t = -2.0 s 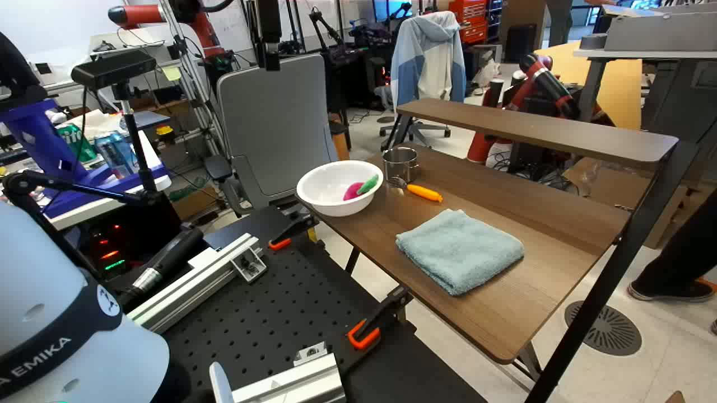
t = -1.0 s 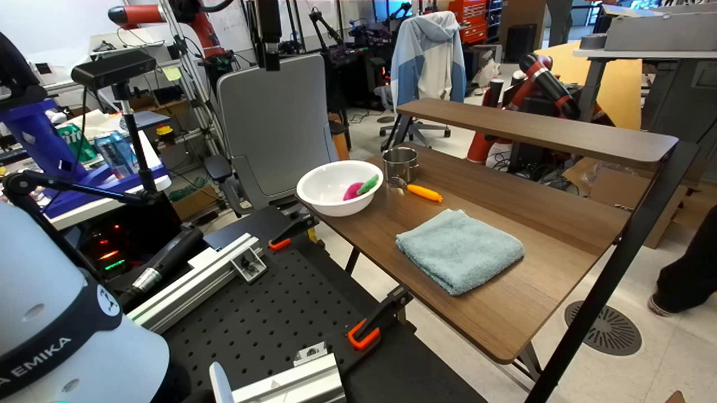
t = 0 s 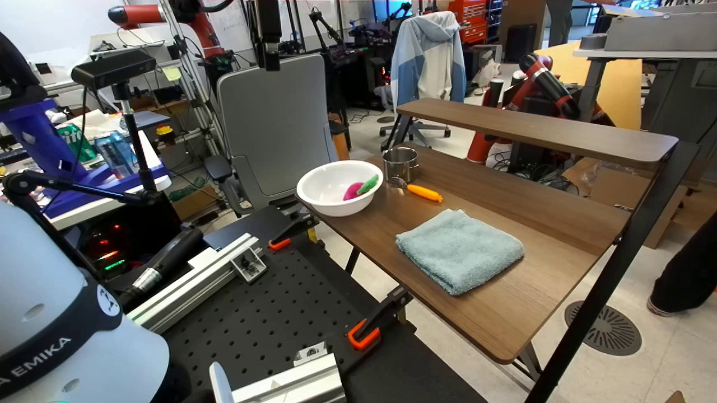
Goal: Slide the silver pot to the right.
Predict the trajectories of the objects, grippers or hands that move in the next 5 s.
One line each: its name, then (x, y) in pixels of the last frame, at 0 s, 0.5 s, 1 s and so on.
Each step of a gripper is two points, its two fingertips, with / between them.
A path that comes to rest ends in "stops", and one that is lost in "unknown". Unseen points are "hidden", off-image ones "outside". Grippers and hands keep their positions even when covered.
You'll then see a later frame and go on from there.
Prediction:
gripper: (274, 70)/(267, 67) (274, 70)/(267, 67) (274, 70)/(267, 67) (279, 72)/(271, 69) (314, 86)/(311, 75) (344, 99)/(351, 82) (345, 99)/(354, 83) (354, 109)/(366, 92) (358, 127)/(372, 112) (367, 142)/(381, 128) (371, 155)/(386, 141)

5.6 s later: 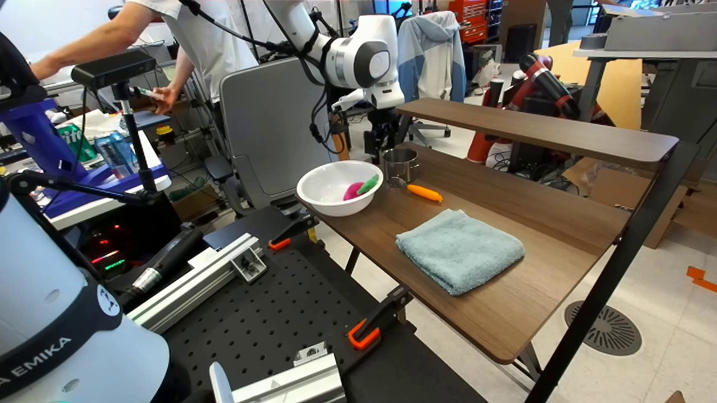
silver pot: (400, 165) (409, 167) (418, 169) (430, 171) (449, 178) (468, 185) (488, 195) (508, 206) (516, 211) (520, 215) (524, 218)
gripper: (377, 163)/(391, 149) (386, 164)/(400, 149) (397, 170)/(412, 156) (408, 176)/(425, 161) (424, 183)/(444, 169) (444, 186)/(467, 171) (464, 199)/(490, 183) (477, 212)/(507, 197) (491, 208)/(525, 193) (485, 198)/(518, 182) (486, 177)/(519, 157)

